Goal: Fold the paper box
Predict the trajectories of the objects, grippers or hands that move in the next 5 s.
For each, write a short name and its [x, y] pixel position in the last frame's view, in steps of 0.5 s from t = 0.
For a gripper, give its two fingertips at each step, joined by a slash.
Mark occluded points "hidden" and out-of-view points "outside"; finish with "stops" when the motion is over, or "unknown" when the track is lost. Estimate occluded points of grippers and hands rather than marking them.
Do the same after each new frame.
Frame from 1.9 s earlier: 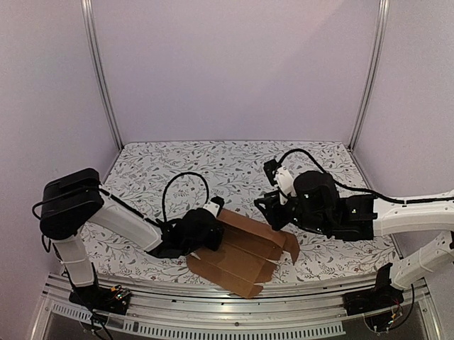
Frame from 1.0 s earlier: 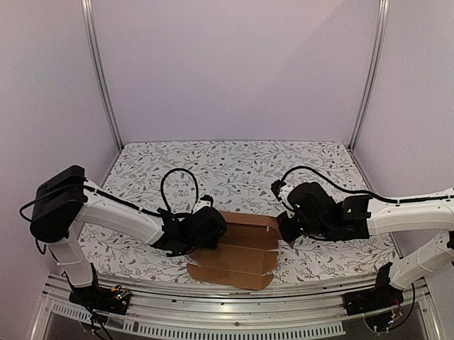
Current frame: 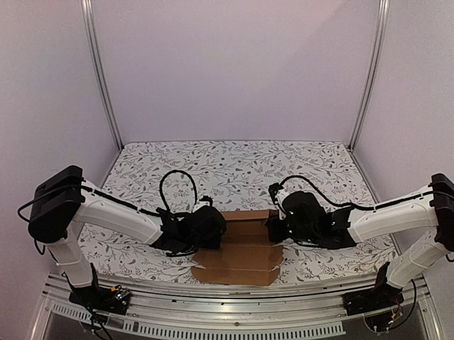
brown cardboard box: [240, 248] [245, 246] [244, 246] [236, 241] [231, 228] [230, 215] [233, 211] [233, 211] [236, 226] [239, 234] [233, 227]
robot's left gripper: [213, 234]/[214, 234] [220, 237]/[220, 237] [218, 237]/[219, 237] [209, 232]/[209, 232] [204, 222]/[204, 222] [216, 216]/[216, 216] [220, 216]/[220, 216] [220, 215]/[220, 215] [216, 217]/[216, 217] stops
robot's right gripper: [265, 221]/[265, 220] [261, 209]/[261, 209] [261, 209]/[261, 209] [264, 208]/[264, 208] [288, 202]/[288, 202] [285, 205]/[285, 205] [266, 200]/[266, 200] [259, 198]/[259, 198] [262, 217]/[262, 217] [266, 223]/[266, 223] [271, 226]/[274, 222]

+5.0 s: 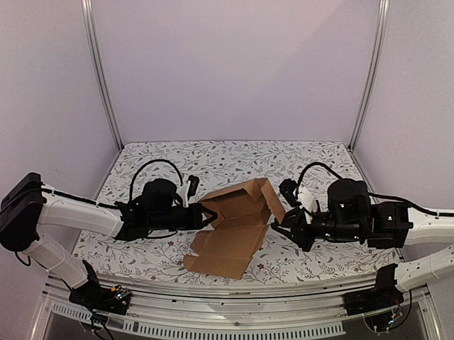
brown cardboard box: [233, 227] [230, 231] [226, 236] [223, 237] [219, 240] [214, 233] [210, 227] [209, 225] [212, 226] [215, 226] [216, 226]
robot's left gripper: [215, 216]/[216, 216] [213, 214]/[213, 214] [208, 214]/[208, 214] [205, 213]/[206, 213] [203, 214]/[204, 214] [187, 206]/[188, 206] [182, 206]/[183, 206] [181, 203]/[181, 203] [184, 205]/[184, 205] stops
robot's right gripper: [272, 226]/[274, 222] [286, 238]/[292, 224] [283, 225]/[293, 205] [263, 229]/[272, 212] [256, 230]/[265, 214] [255, 229]/[269, 211] [248, 231]/[266, 217] [249, 235]/[267, 221] [257, 235]/[270, 225] [255, 232]/[266, 224] [268, 229]/[280, 216]

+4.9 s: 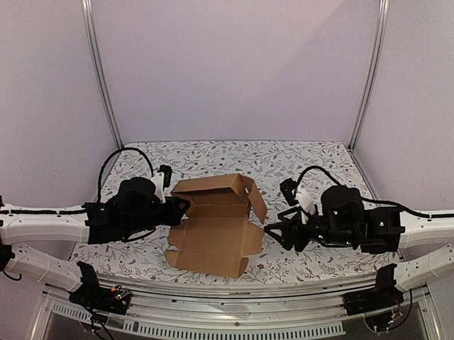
brown cardboard box: [216, 226] [213, 229] [212, 232] [210, 230] [209, 229] [206, 227] [201, 225] [199, 226] [196, 226] [213, 241] [221, 248]
robot's left gripper: [188, 204]/[188, 204] [185, 203]/[185, 203] [187, 205]/[187, 205] [187, 207]/[187, 207] [184, 205]/[184, 205] [181, 208]/[182, 208] [178, 209]/[178, 209] [176, 211]/[180, 211] [173, 212]/[186, 211] [159, 208]/[181, 208] [160, 207]/[181, 211]
robot's right gripper: [265, 229]/[277, 217] [275, 219]/[283, 202] [253, 228]/[259, 212] [239, 223]/[247, 210] [233, 211]/[246, 199] [228, 201]/[238, 195] [224, 194]/[230, 191] [226, 193]/[227, 193] [224, 192]/[224, 192] [229, 201]/[230, 200] [233, 209]/[233, 209]

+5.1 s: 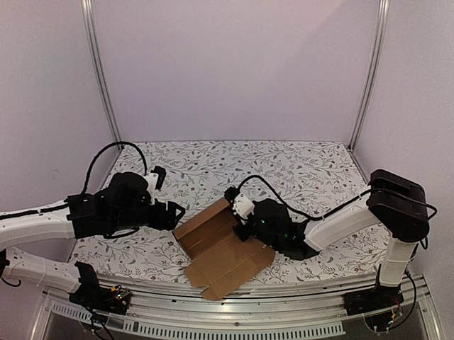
brown cardboard box: [221, 249] [216, 249] [215, 250] [214, 249] [212, 247] [211, 246] [211, 246] [212, 248] [213, 250] [215, 253] [216, 255]
robot's left gripper: [164, 207]/[184, 211] [201, 199]/[209, 201] [219, 205]/[219, 205] [221, 209]/[221, 209] [223, 210]/[223, 210] [223, 210]/[223, 210] [201, 193]/[212, 195] [195, 202]/[196, 202] [212, 214]/[212, 214] [216, 214]/[216, 214] [218, 213]/[218, 213]
robot's right gripper: [231, 208]/[231, 208] [225, 211]/[225, 210] [225, 215]/[225, 214] [223, 217]/[227, 215] [222, 211]/[225, 209] [222, 209]/[222, 209] [221, 210]/[222, 209] [220, 211]/[221, 211] [220, 212]/[220, 211] [220, 213]/[221, 213] [219, 217]/[222, 215]

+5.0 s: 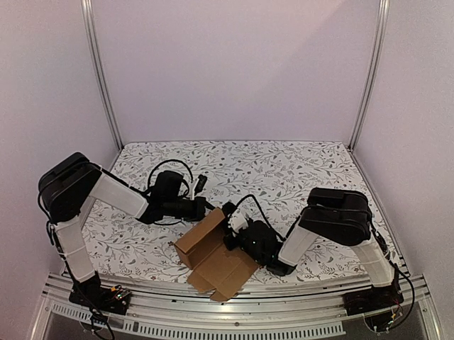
robot's left gripper: [219, 213]/[219, 213] [218, 213]/[218, 213] [218, 214]/[218, 214] [218, 213]/[218, 213] [217, 214]/[217, 214] [221, 218]/[221, 218] [224, 216]/[224, 216] [219, 221]/[219, 221] [217, 223]/[217, 223] [221, 223]/[221, 223] [207, 223]/[212, 222]
robot's right gripper: [219, 220]/[223, 217] [220, 225]/[225, 221] [220, 226]/[226, 221] [224, 229]/[231, 222] [226, 226]/[235, 219] [228, 220]/[229, 219] stops

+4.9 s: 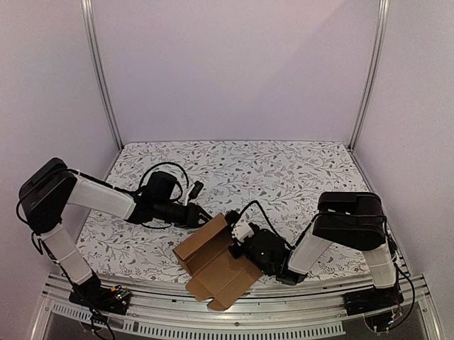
brown cardboard box: [218, 261] [216, 259] [218, 261] [219, 265] [219, 266] [219, 266] [219, 266] [220, 261] [227, 234] [246, 202] [280, 200]
robot's left gripper: [210, 223]/[214, 223] [186, 210]/[194, 210] [179, 210]/[193, 212] [191, 216]/[207, 223] [200, 222]/[217, 236] [197, 224]/[214, 239] [197, 224]/[213, 239] [195, 222]/[212, 237] [172, 189]/[193, 203] [159, 180]/[182, 191] [159, 178]/[182, 190]
robot's right gripper: [227, 223]/[227, 222] [224, 222]/[228, 218] [223, 227]/[239, 211] [237, 243]/[254, 219] [258, 261]/[276, 243] [263, 272]/[275, 266] [261, 275]/[267, 273] [263, 270]/[263, 270] [262, 239]/[262, 239] [293, 202]/[293, 202] [323, 180]/[323, 180]

